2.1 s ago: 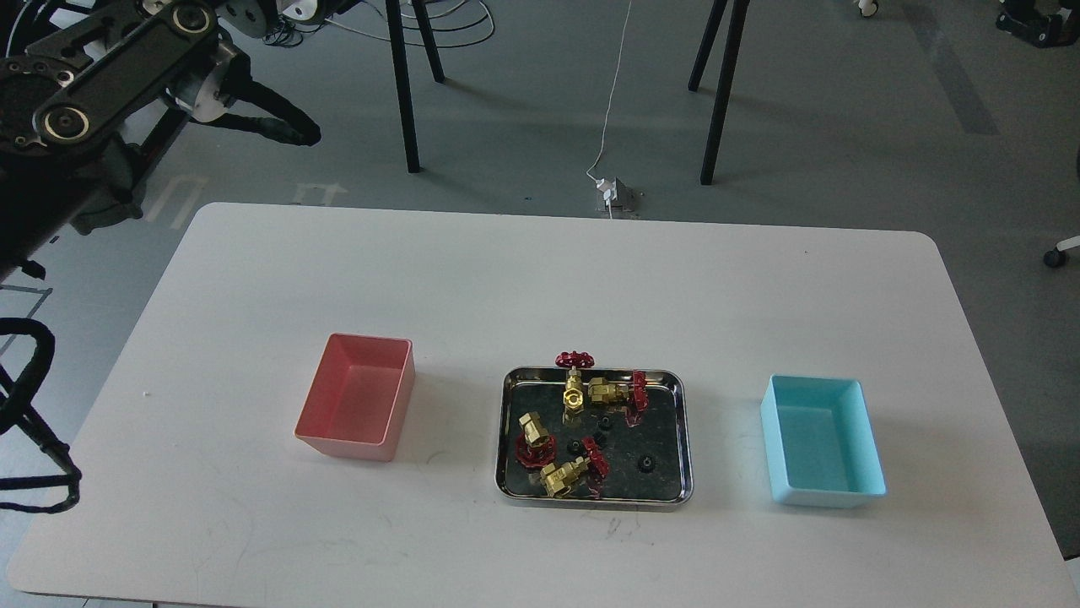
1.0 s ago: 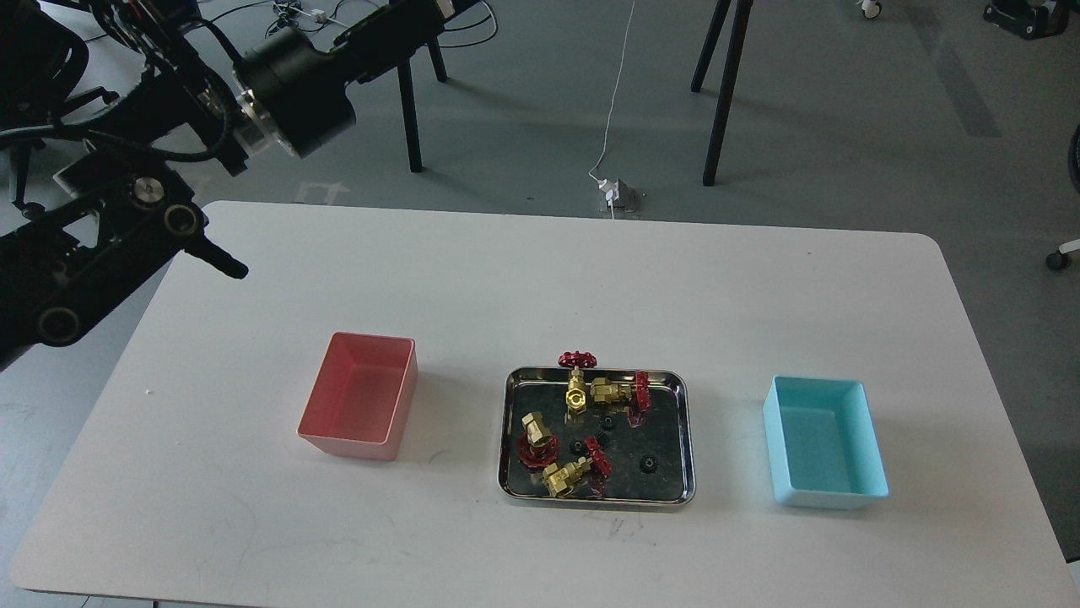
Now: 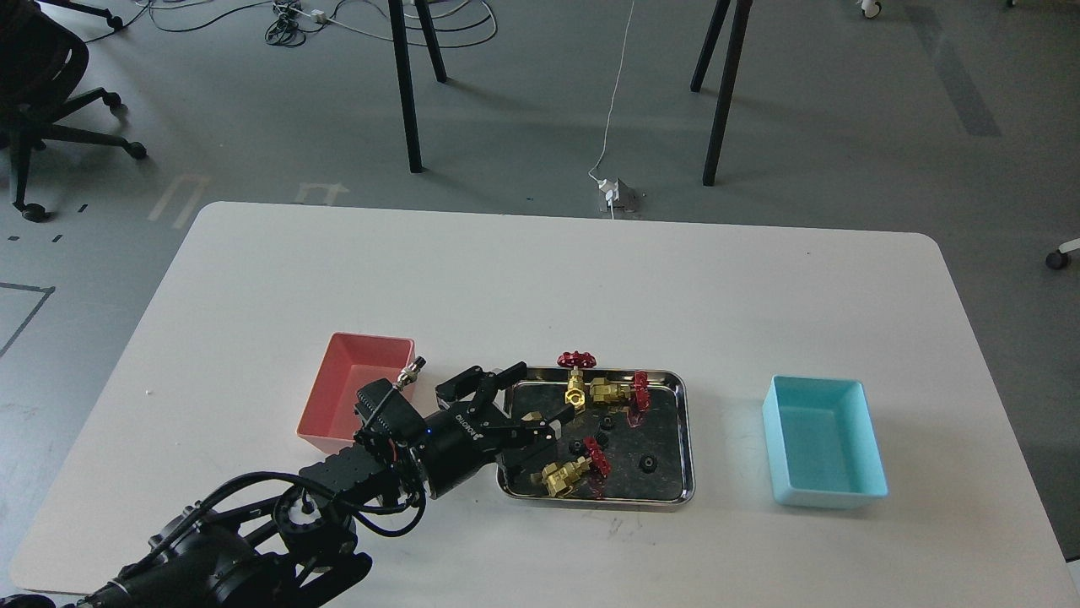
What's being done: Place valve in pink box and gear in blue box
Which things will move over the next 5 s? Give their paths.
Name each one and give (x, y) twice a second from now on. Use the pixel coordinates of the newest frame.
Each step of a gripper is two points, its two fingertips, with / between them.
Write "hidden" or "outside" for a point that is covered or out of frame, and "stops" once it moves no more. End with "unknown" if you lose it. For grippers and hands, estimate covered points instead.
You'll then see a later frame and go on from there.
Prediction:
brass valve with red handwheel: (537, 443) (537, 443) (537, 443) (502, 424) (433, 397) (364, 369) (367, 383) (370, 382) (370, 393) stops
robot's left gripper: (562, 415)/(517, 379) (563, 443)/(520, 406) (556, 437)/(530, 415) (555, 416)/(545, 408) (428, 324)/(416, 316) (374, 358)/(359, 347) (388, 376)/(349, 350) (336, 207)/(281, 205) outside/(220, 16) outside outside
robot's right gripper: outside outside outside outside outside outside outside outside (686, 179)/(745, 181) (683, 466)/(721, 412) (665, 477)/(694, 425)

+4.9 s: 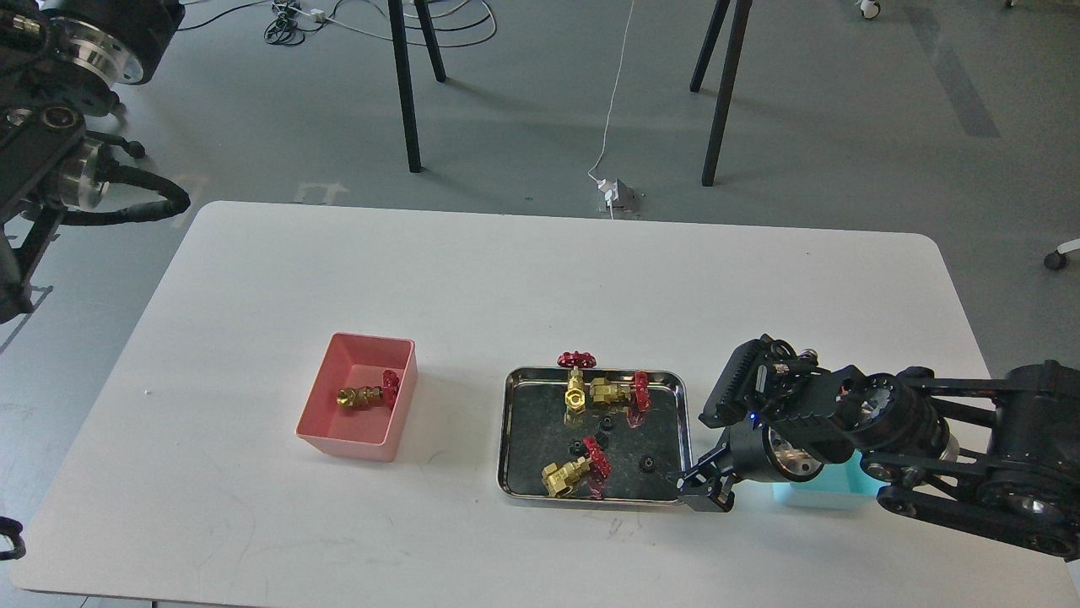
small black gear: (646, 463) (646, 463) (646, 463) (646, 463) (646, 463) (626, 447) (791, 413) (833, 432) (816, 469) stops
robot's right gripper: (671, 480)/(701, 426) (626, 486)/(652, 438) (634, 480)/(657, 441) (631, 478)/(647, 450) (637, 469)/(646, 454) (619, 449)/(624, 441) (769, 382)/(777, 375) (826, 436)/(859, 417) (776, 387)/(827, 368) (836, 36)/(863, 83) outside/(901, 4)

